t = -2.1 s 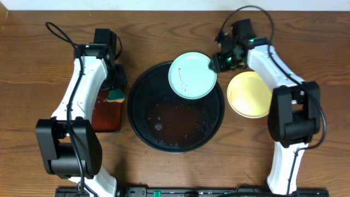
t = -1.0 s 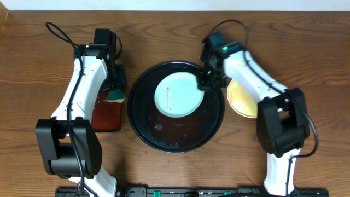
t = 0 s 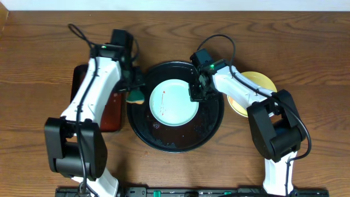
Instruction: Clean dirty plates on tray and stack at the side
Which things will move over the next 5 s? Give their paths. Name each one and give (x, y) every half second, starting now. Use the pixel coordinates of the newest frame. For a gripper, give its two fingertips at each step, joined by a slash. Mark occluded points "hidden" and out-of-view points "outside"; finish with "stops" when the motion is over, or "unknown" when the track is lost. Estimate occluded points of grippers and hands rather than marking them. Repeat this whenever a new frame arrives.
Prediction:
light green plate: (174, 102) (174, 102) (174, 102) (173, 102) (172, 101) (172, 102) (172, 101) (171, 101) (172, 101) (188, 90) (194, 84)
green and yellow sponge: (135, 91) (151, 96) (168, 102) (173, 102) (164, 100) (167, 107) (160, 108) (158, 112) (145, 96) (136, 89) (135, 89)
robot's left gripper: (134, 87)/(135, 87) (154, 90)/(156, 90) (166, 102)/(167, 103) (170, 94)/(171, 94) (154, 99)/(155, 99) (169, 103)/(171, 104) (154, 94)/(156, 94) (157, 112)/(158, 113) (149, 87)/(151, 87) (135, 83)/(136, 83) (135, 83)/(136, 83)
robot's right gripper: (197, 99)/(197, 99) (197, 99)/(197, 99) (197, 99)/(197, 99) (197, 99)/(197, 99) (195, 98)/(195, 98) (195, 99)/(195, 99) (195, 99)/(195, 99) (195, 99)/(195, 99) (195, 99)/(195, 99) (212, 84)/(212, 84) (216, 73)/(216, 73)

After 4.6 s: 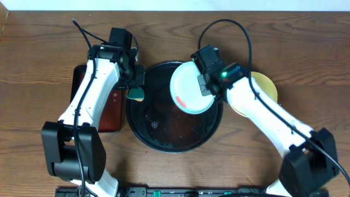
light green plate: (192, 88) (195, 84) (197, 80) (196, 89) (228, 86) (250, 90) (252, 94) stops
green and yellow sponge: (135, 89) (135, 89) (135, 89) (135, 89) (135, 89) (135, 89) (115, 91) (102, 95) stops
robot's left gripper: (135, 83)/(136, 83) (135, 83)/(136, 83) (135, 83)/(136, 83) (135, 83)/(136, 83) (135, 83)/(136, 83) (135, 83)/(136, 82) (114, 87)/(115, 87) (98, 91)/(100, 90) (95, 96)/(110, 92) (94, 87)/(112, 81) (93, 76)/(113, 69)
robot's right gripper: (215, 80)/(215, 80) (216, 72)/(216, 72) (215, 69)/(215, 69) (212, 84)/(212, 84) (257, 81)/(257, 81) (280, 98)/(281, 98) (258, 84)/(272, 88) (219, 81)/(243, 79) (216, 83)/(240, 80) (217, 80)/(242, 77) (248, 63)/(278, 62)

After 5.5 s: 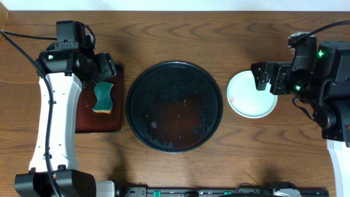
robot's left gripper: (93, 76)/(113, 69) (94, 76)/(114, 69) (94, 76)/(114, 69) (94, 76)/(114, 69) (94, 76)/(114, 69) (94, 76)/(114, 69) (96, 79)/(119, 76) (98, 106)/(119, 104) (96, 109)/(118, 109) (98, 112)/(120, 112) (98, 112)/(120, 112)
robot's right gripper: (253, 66)/(284, 66) (267, 76)/(303, 74) (257, 106)/(289, 104) (253, 113)/(283, 111) stops

